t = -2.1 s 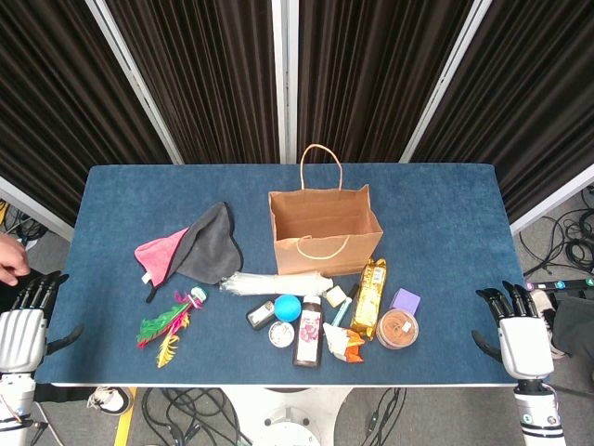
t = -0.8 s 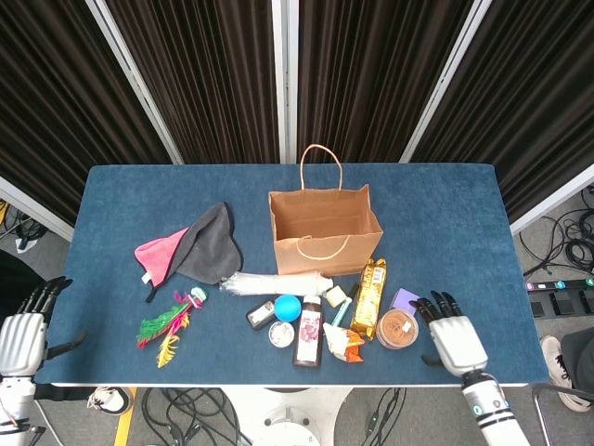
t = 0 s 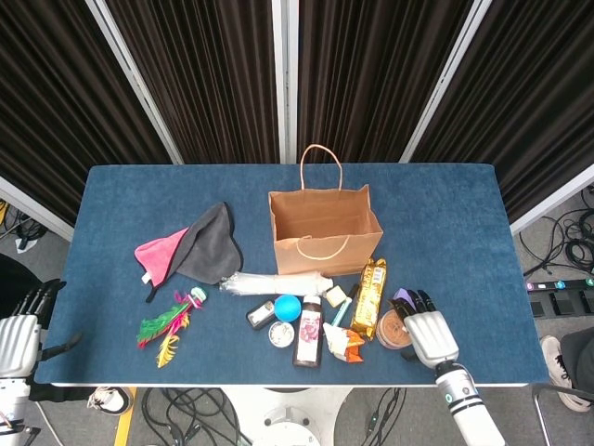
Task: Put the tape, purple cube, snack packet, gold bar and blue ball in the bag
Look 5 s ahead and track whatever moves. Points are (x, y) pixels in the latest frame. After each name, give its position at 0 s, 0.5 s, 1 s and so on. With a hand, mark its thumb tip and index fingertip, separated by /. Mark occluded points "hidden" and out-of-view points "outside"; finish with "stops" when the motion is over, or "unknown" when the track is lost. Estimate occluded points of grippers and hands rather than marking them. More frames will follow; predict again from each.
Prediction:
round clear tub with brown tape: (397, 329) (396, 330) (395, 328) (397, 308) (391, 231) (338, 203) (324, 214) (318, 230) hidden hidden hidden
left robot hand: (81, 334)/(66, 282) (83, 335)/(69, 283) (85, 334)/(70, 283) (87, 336)/(74, 283) (92, 333)/(80, 281) (86, 330)/(72, 278) (86, 329)/(75, 277) (87, 326)/(76, 273) (92, 324)/(81, 272) (96, 326)/(86, 273) (98, 329)/(89, 275)
right robot hand: (402, 352)/(390, 301) (399, 351)/(388, 307) (398, 348)/(389, 306) (400, 331)/(392, 284) (392, 264)/(387, 207) (342, 229)/(329, 177) (328, 236)/(315, 187) (327, 235)/(311, 177) (335, 222)/(325, 160) (401, 252)/(405, 193) (448, 302)/(461, 250)

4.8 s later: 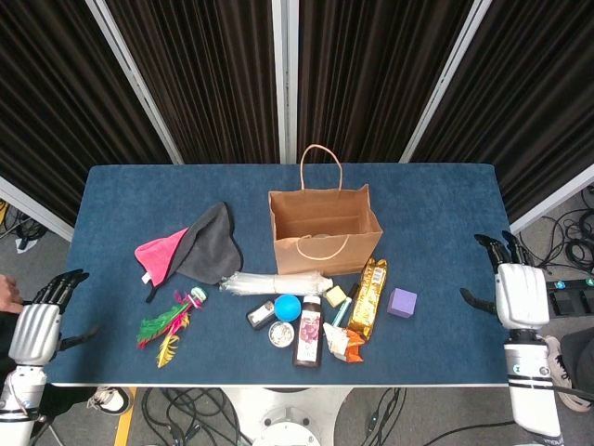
purple cube: (402, 303) (402, 303) (402, 303) (402, 303) (403, 295) (406, 269) (378, 210) (323, 209) (318, 242) stops
left robot hand: (97, 328)/(89, 274) (99, 330)/(89, 277) (94, 322)/(82, 269) (92, 322)/(81, 269) (95, 321)/(83, 268) (98, 321)/(86, 269) (99, 320)/(87, 267) (95, 316)/(84, 265) (95, 316)/(84, 265) (101, 319)/(91, 266) (109, 321)/(102, 269)
right robot hand: (461, 290)/(475, 236) (429, 320)/(441, 271) (414, 318)/(421, 270) (404, 316)/(409, 275) (403, 308)/(408, 275) (405, 285)/(410, 253) (378, 229)/(381, 190) (325, 225)/(321, 190) (328, 229)/(328, 159) (394, 215)/(407, 142) (459, 289)/(462, 241)

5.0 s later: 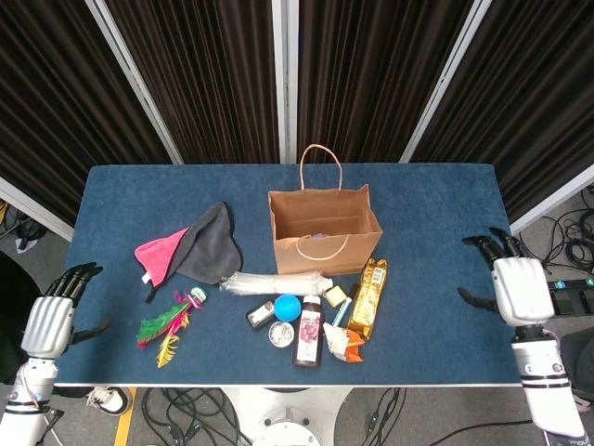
orange and white snack packet: (344, 343) (344, 343) (344, 343) (343, 342) (343, 342) (342, 337) (344, 279) (357, 202) (347, 209) (340, 230) (340, 233)
left robot hand: (109, 321)/(102, 269) (95, 321)/(84, 269) (88, 316)/(75, 266) (84, 318)/(71, 267) (82, 319)/(69, 268) (85, 318)/(71, 268) (91, 319)/(79, 269) (97, 321)/(87, 269) (98, 323)/(90, 271) (99, 324)/(91, 272) (105, 324)/(98, 273)
right robot hand: (459, 289)/(462, 241) (394, 352)/(387, 307) (358, 362)/(349, 317) (350, 359)/(341, 318) (345, 356)/(337, 321) (342, 349)/(335, 318) (338, 297)/(342, 264) (353, 218)/(360, 185) (351, 211)/(351, 173) (354, 211)/(358, 152) (408, 259)/(404, 200)

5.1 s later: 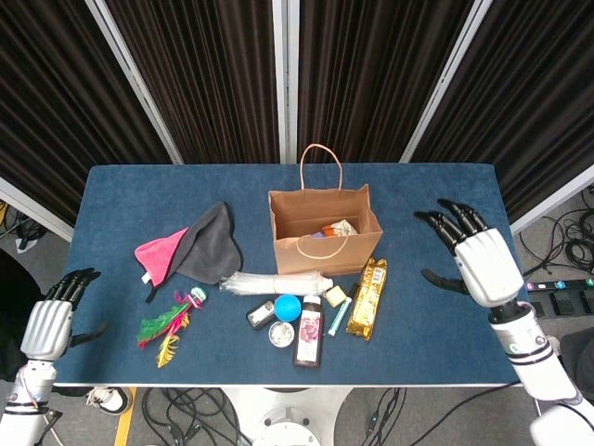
gold foil bar: (368, 298) (368, 298) (368, 298) (368, 298) (368, 298) (369, 300) (372, 302) (359, 299) (339, 278) (323, 227) (303, 219)
right robot hand: (421, 271)/(415, 214) (418, 317)/(385, 278) (379, 311)/(356, 295) (375, 309)/(352, 295) (373, 308)/(347, 294) (373, 309)/(350, 296) (376, 312)/(355, 300) (368, 316)/(350, 299) (360, 302)/(342, 274) (339, 247)/(331, 204) (315, 235)/(313, 192)

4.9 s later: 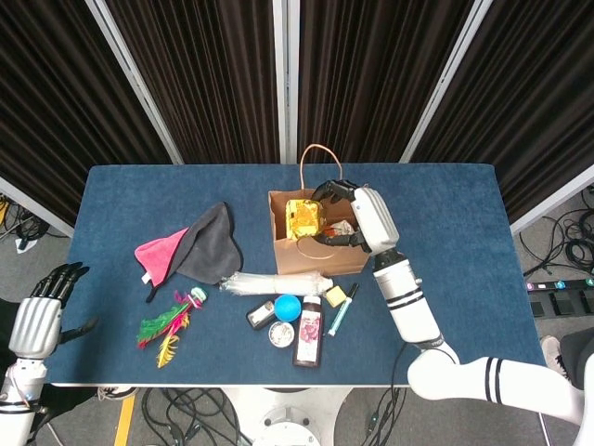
gold foil bar: (305, 219) (292, 216) stops
left robot hand: (97, 319)/(89, 269) (101, 318)/(95, 267) (103, 318)/(96, 267) (101, 318)/(94, 267) (94, 319)/(83, 269) (90, 319)/(78, 269) stops
right robot hand: (316, 237)/(313, 197) (314, 228)/(315, 173) (318, 287)/(299, 240) (321, 333)/(289, 297) (307, 323)/(286, 302) (290, 321)/(269, 306) (281, 321)/(263, 311) (279, 320)/(262, 309) (277, 320)/(259, 312) stops

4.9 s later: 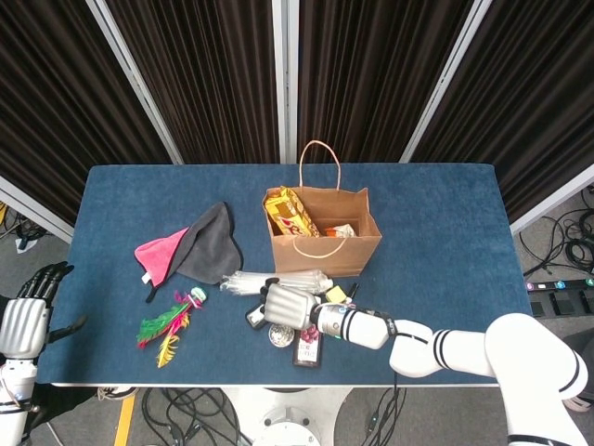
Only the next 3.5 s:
blue ball: hidden hidden hidden (286, 239) (357, 202) (337, 218) (331, 226) (332, 228)
left robot hand: (86, 317)/(73, 267) (88, 317)/(77, 267) (93, 316)/(81, 267) (99, 317)/(91, 267) (104, 319)/(97, 268) stops
right robot hand: (278, 316)/(261, 308) (271, 316)/(252, 309) (243, 321)/(222, 311) (277, 264)/(254, 242) (357, 221)/(339, 190) (349, 223)/(317, 178) (377, 223)/(351, 168) (454, 281)/(449, 220)

